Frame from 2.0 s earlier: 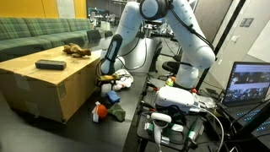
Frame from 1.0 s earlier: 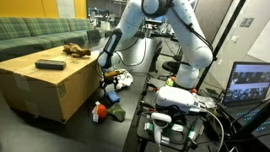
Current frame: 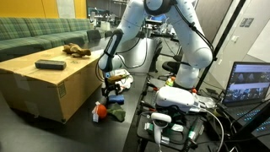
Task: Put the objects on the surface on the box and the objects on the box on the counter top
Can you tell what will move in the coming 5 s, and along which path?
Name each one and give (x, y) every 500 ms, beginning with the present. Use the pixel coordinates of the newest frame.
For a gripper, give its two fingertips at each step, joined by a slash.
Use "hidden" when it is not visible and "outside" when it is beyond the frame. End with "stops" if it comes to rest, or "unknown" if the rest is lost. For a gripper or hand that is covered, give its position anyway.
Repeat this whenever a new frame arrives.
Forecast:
blue sponge: (116, 99) (118, 99) (117, 92) (109, 76) (102, 60) (88, 56) (73, 57) (64, 56) (68, 53) (71, 52) (71, 56)
gripper: (117, 97)/(109, 100) (119, 98)/(113, 101) (118, 94)/(112, 97) (112, 78)/(106, 79) (103, 57)/(96, 58) (84, 50)/(75, 50) (66, 53)/(55, 55) (65, 52)/(54, 53) (72, 46)/(63, 46) (75, 49)/(63, 49) (74, 53)/(60, 55)

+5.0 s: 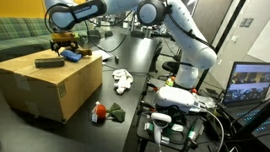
black rectangular eraser: (49, 63) (49, 63) (49, 63) (49, 63) (49, 63) (49, 63) (49, 62) (50, 61) (52, 61) (57, 58) (64, 53)
gripper: (74, 53)/(60, 55) (69, 43)/(54, 44) (59, 36)/(44, 37) (52, 41)/(39, 44) (49, 50)/(40, 52) (47, 55)/(40, 55) (44, 60)/(39, 63) (45, 60)/(42, 65) (50, 62)/(48, 67) (54, 61)/(54, 64) (63, 56)/(63, 58)

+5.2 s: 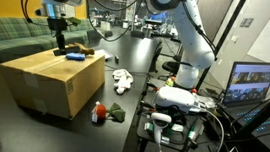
black rectangular eraser: (67, 51) (82, 50) (106, 50) (127, 57) (130, 78) (124, 86) (121, 85) (118, 91) (117, 95) (116, 99) (116, 101)
gripper: (65, 54)/(65, 56) (81, 54)/(80, 55) (104, 54)/(103, 55) (128, 59)/(128, 60) (128, 78)/(126, 82) (122, 86)/(118, 91) (119, 81)/(114, 85) (117, 87)/(110, 92) (116, 88)/(106, 95) (108, 96)/(100, 104) (108, 108)/(100, 117)

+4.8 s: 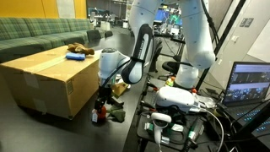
red plush radish with green leaves: (109, 112) (108, 111) (106, 110) (106, 108) (105, 105) (102, 90) (94, 75) (79, 70) (63, 65) (58, 62) (59, 61)
gripper: (108, 104)/(100, 112) (106, 110)/(98, 119) (103, 105)/(95, 113) (102, 106)/(98, 111) (99, 105)/(98, 106) (99, 93)/(99, 93) (85, 71)/(84, 72) (61, 57)/(60, 58) (49, 61)/(47, 61) (52, 62)/(42, 65) (57, 52)/(39, 55)

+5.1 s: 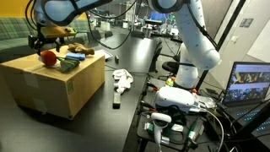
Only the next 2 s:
gripper: (57, 51)/(40, 54) (69, 37)/(53, 39) (98, 25)/(86, 27) (124, 30)/(117, 31) (137, 44)/(131, 45)

